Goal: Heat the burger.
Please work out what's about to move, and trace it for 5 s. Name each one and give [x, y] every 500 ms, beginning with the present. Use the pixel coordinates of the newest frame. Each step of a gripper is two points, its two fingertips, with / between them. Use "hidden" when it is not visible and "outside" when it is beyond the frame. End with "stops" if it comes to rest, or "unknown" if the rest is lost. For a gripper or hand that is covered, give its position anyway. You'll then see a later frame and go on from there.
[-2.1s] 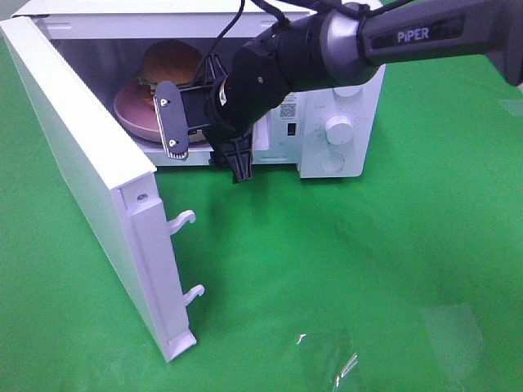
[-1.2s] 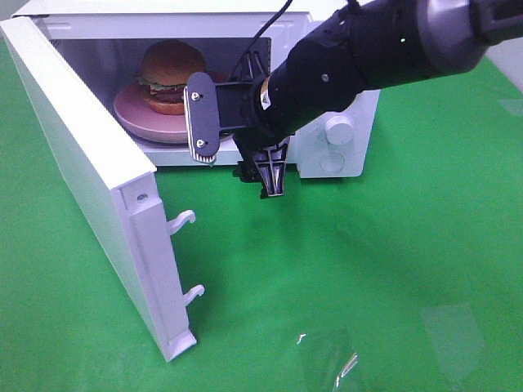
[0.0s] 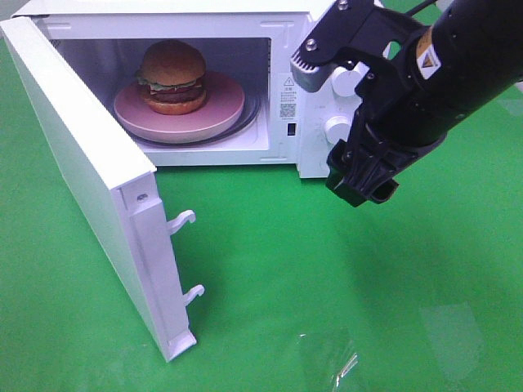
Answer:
right gripper: [332, 176]/[337, 94] [445, 174]/[494, 122] outside outside outside outside outside outside outside outside outside

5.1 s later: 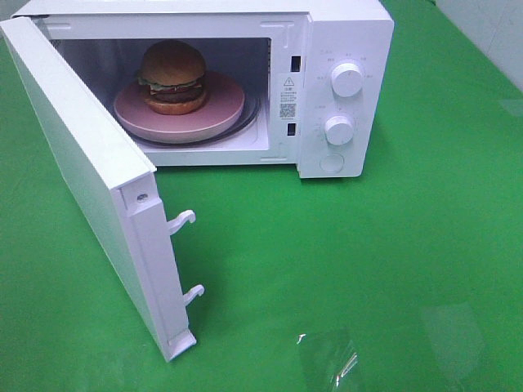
white microwave door: [93, 173] [93, 173] [93, 173] [93, 173] [93, 173] [93, 173] [117, 160] [158, 126] [167, 107] stops
left gripper: outside outside outside outside outside outside [67, 137]/[20, 139] [129, 123]/[73, 123] [173, 105]/[118, 104] [208, 94]/[154, 91] [241, 93]/[188, 89]

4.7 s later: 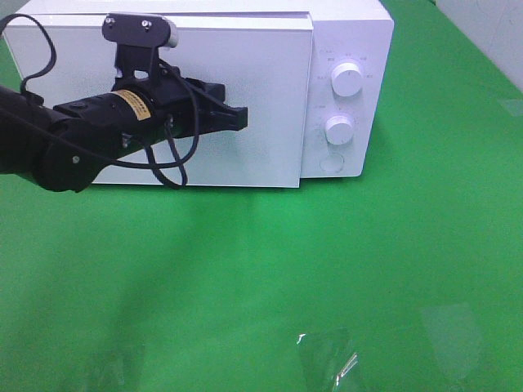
left gripper: [223, 91]/[170, 88] [253, 95]/[199, 89] [251, 92]/[199, 85] [248, 96]/[193, 89] [244, 178]/[186, 156] [185, 245]/[114, 219] [25, 198]/[0, 176] outside outside outside outside

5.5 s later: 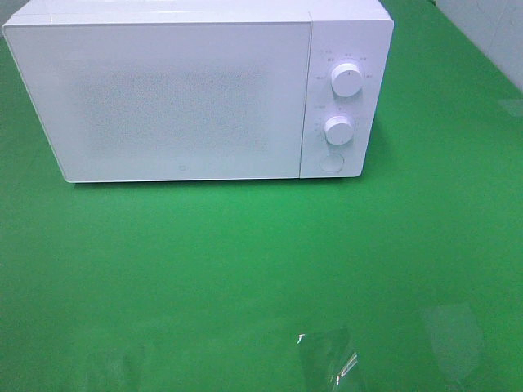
right gripper: outside outside outside outside outside outside outside [497, 83]/[521, 82] [423, 119]/[476, 118] [372, 136]/[434, 135] [335, 133]/[393, 131]

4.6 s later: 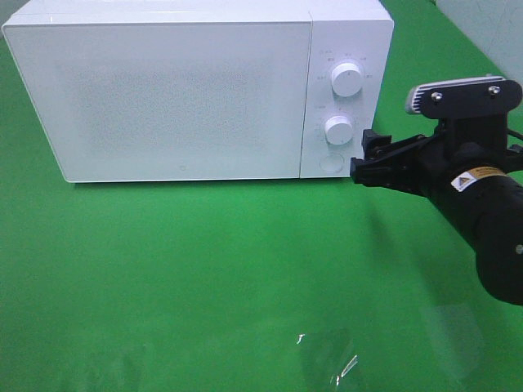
right gripper: [365, 137]/[427, 136] [327, 132]/[385, 130] [307, 131]/[362, 129] [305, 136]/[359, 134] [302, 140]/[356, 137] [305, 130]/[356, 129] [322, 129]/[351, 130] [325, 124]/[350, 135] [332, 120]/[344, 141] [337, 117]/[338, 144] [337, 117]/[338, 144]

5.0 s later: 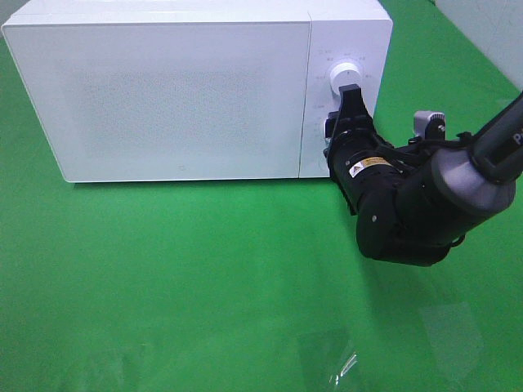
right gripper: [337, 117]/[338, 144] [337, 117]/[338, 144] [324, 113]/[328, 162] [313, 125]/[342, 158] [307, 139]/[357, 156] [321, 157]/[376, 163] [350, 172]/[413, 172] [401, 212]/[474, 214] outside outside outside

